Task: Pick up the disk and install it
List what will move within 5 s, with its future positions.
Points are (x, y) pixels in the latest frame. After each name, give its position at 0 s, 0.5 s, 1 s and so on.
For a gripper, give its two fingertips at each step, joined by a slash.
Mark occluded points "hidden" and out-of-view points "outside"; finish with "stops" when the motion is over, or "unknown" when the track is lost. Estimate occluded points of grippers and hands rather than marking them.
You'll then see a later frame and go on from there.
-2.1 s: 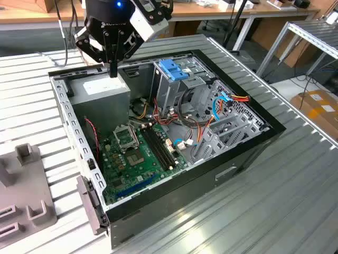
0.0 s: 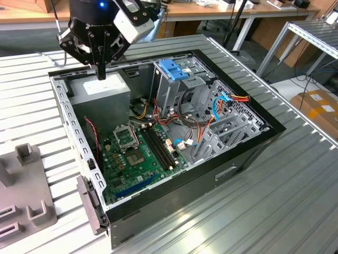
gripper: (103, 79)/(102, 79) (97, 80)/(97, 80) (88, 82)/(88, 82) (77, 84)/(77, 84) (68, 86)/(67, 86) (60, 88)/(59, 88) (50, 90)/(49, 90) (41, 92)/(41, 92) (27, 96)/(27, 96) (12, 99)/(12, 99) outside

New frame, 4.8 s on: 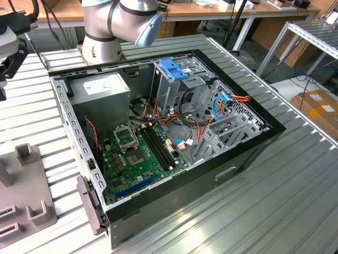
gripper: (1, 101)/(1, 101) outside outside outside outside outside outside outside outside outside outside

